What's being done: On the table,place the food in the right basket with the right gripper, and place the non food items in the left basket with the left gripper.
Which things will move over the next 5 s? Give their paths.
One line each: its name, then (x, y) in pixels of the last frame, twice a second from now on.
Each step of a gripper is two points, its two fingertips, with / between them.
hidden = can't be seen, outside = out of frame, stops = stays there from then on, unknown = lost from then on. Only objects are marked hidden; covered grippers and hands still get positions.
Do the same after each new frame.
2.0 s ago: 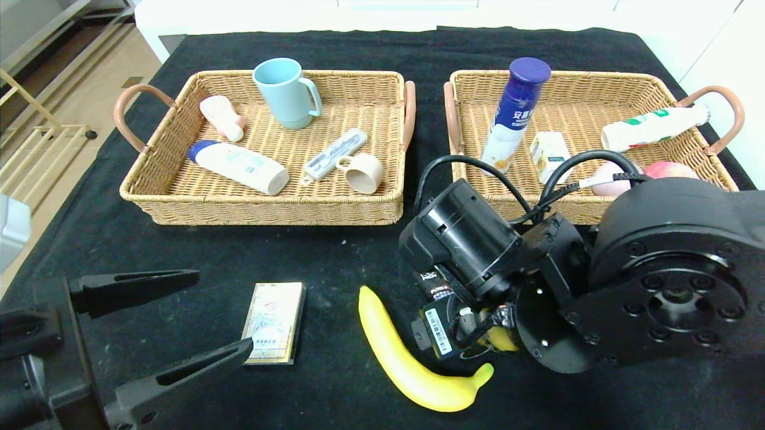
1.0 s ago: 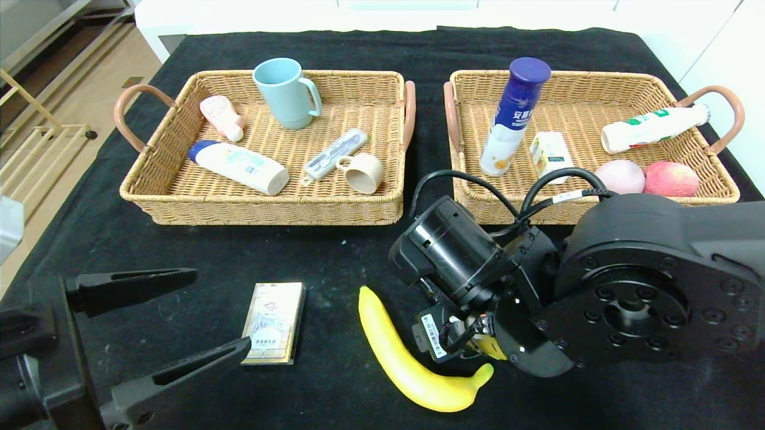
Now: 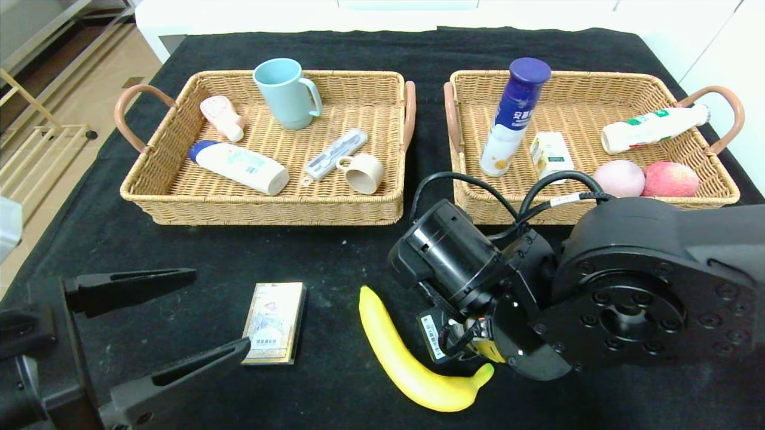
black face wash tube: (451, 307) (445, 285) (415, 219) (385, 152) (374, 123) (365, 100) (365, 103) (363, 120) (367, 138) (371, 156) (374, 170)
small cream cup: (362, 173) (362, 173) (362, 173) (362, 173) (362, 173) (362, 173) (362, 174) (360, 176) (352, 180) (345, 185) (339, 188)
robot's right gripper: (440, 328)/(471, 316) (434, 311)/(467, 300) (412, 256)/(447, 246) (367, 185)/(402, 178) (342, 138)/(379, 136) (340, 125)/(374, 125) (342, 126)/(375, 125) (331, 128)/(384, 125) (325, 129)/(389, 125) (326, 139)/(395, 131) (355, 193)/(425, 170)

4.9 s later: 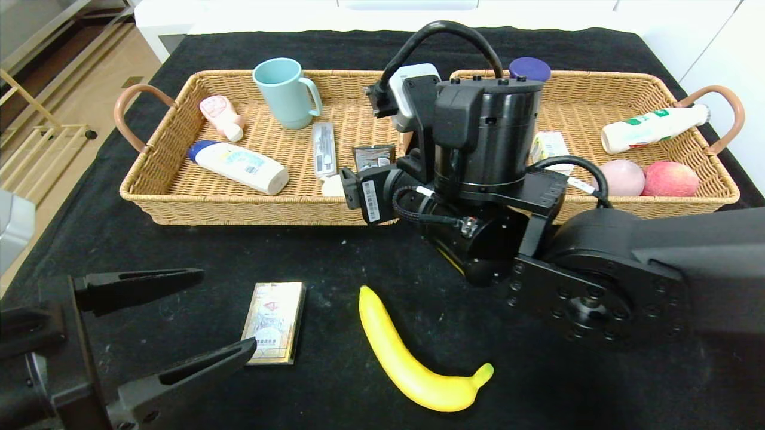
yellow banana: (412, 363) (412, 363) (412, 363) (412, 363) (412, 363) (412, 363) (412, 363) (413, 362) (414, 360) (415, 357) (424, 339)
robot's left gripper: (210, 276)/(259, 346) (210, 276)/(259, 346) (203, 268)/(253, 338) (181, 263)/(232, 332) (166, 252)/(218, 320) (160, 250)/(212, 319) (161, 252)/(213, 322) stops
robot's right gripper: (345, 176)/(416, 159) (377, 250)/(446, 209) (384, 319)/(450, 261) (379, 356)/(441, 294) (371, 383)/(430, 318) (371, 387)/(428, 324) (371, 392)/(426, 330) (385, 377)/(414, 345) (392, 376)/(412, 353) (392, 377)/(412, 355) (397, 352)/(419, 330)

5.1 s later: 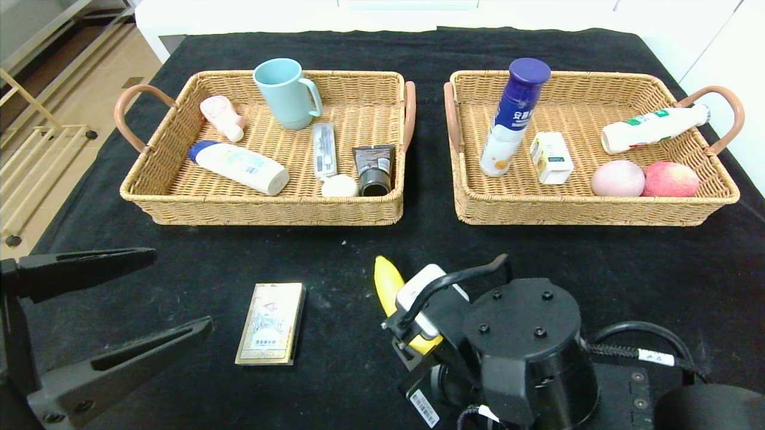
yellow banana: (426, 337) (496, 275) (548, 229) (587, 202) (619, 163) (622, 134) (593, 155) (582, 165) stops
robot's left gripper: (164, 255)/(215, 326) (172, 259)/(223, 329) (176, 262)/(226, 334) (177, 263)/(228, 335) (180, 266)/(230, 337) (181, 266)/(231, 337) (181, 266)/(231, 337) (181, 266)/(231, 338) (184, 268)/(232, 341) (185, 270)/(234, 342) (198, 278)/(246, 348)
robot's right gripper: (400, 345)/(422, 324) (464, 282)/(487, 267) (520, 234)/(545, 224) (560, 209)/(587, 201) (591, 165)/(617, 160) (591, 138)/(617, 134) (577, 138)/(616, 133) (570, 141)/(625, 133) (562, 159)/(626, 147) (542, 205)/(602, 179) (582, 285)/(615, 233)

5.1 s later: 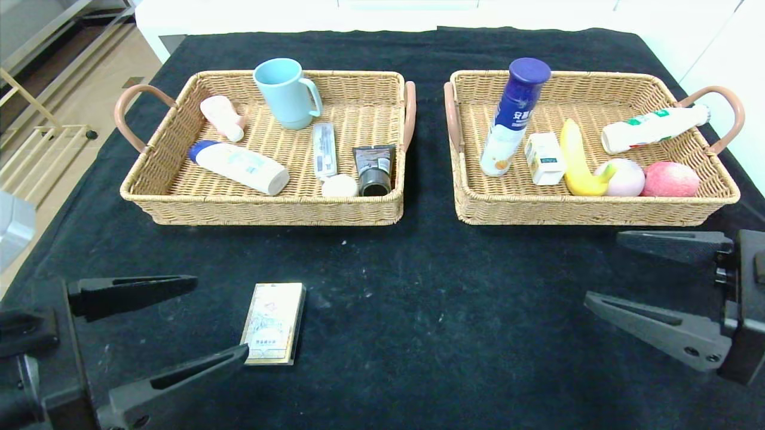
robot's left gripper: (203, 282)/(251, 353) (205, 285)/(253, 357) (186, 272)/(239, 345) (164, 275)/(226, 319) (192, 272)/(270, 281) (219, 292)/(295, 295) (226, 315)/(301, 323) (231, 324)/(304, 332) (231, 325)/(304, 334) (234, 328)/(306, 337) (236, 331)/(307, 340)
robot's right gripper: (598, 307)/(623, 247) (635, 335)/(647, 261) (630, 326)/(647, 259) (627, 331)/(644, 264) (629, 339)/(644, 269) (627, 341)/(642, 270) (623, 344)/(638, 274) (617, 353)/(631, 281) (613, 358)/(626, 285) (621, 389)/(616, 298) (607, 362)/(621, 289)

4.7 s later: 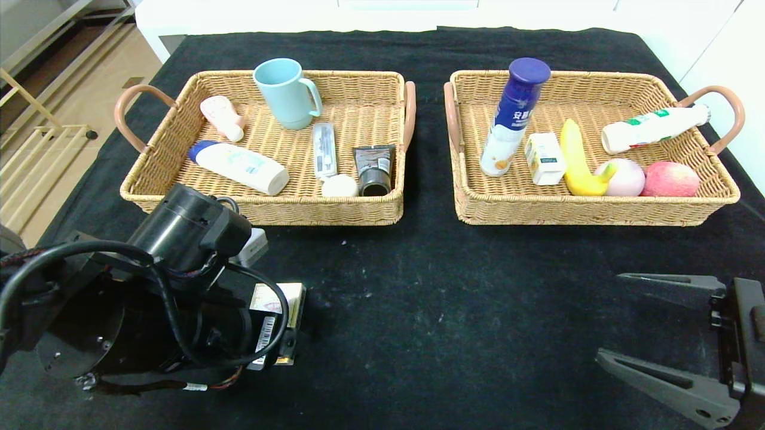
gold card box: (271, 322) (271, 322) (271, 322) (271, 322) (270, 325) (250, 294) (199, 206) (211, 160) (233, 121) (256, 131) (277, 146)
robot's left gripper: (235, 330)/(306, 339) (241, 332)/(302, 340) (251, 334)/(292, 339) (251, 335)/(293, 341) (249, 336)/(291, 342) (229, 310)/(274, 315) (179, 221)/(227, 227) (165, 147)/(213, 152) (213, 127)/(254, 131) (233, 133)/(275, 137) (225, 134)/(281, 140)
robot's right gripper: (608, 362)/(622, 288) (607, 362)/(620, 289) (605, 363)/(619, 290) (605, 363)/(619, 290) (604, 363)/(618, 291) (609, 357)/(623, 284) (614, 355)/(628, 281) (621, 352)/(635, 277) (624, 340)/(641, 270) (623, 330)/(643, 264) (624, 331)/(644, 266)

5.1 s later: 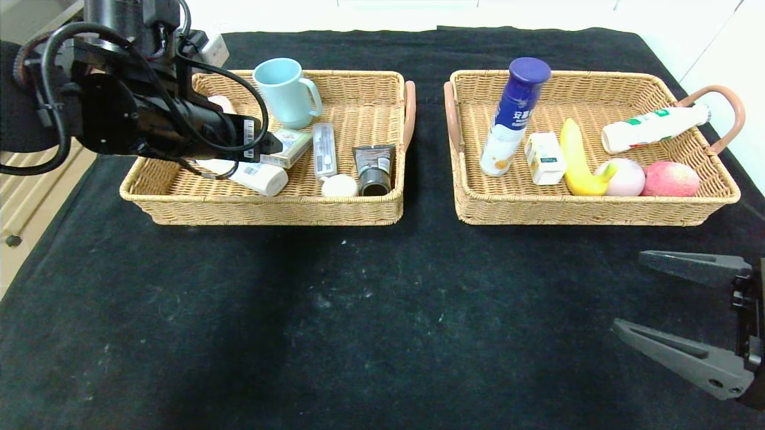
robot's left gripper: (221, 135)/(280, 141) (163, 152)/(239, 160) (1, 194)/(106, 209) outside outside outside outside outside outside outside outside
robot's right gripper: (624, 331)/(644, 265) (632, 327)/(651, 260) (654, 289)/(679, 229) outside outside outside outside outside outside outside outside

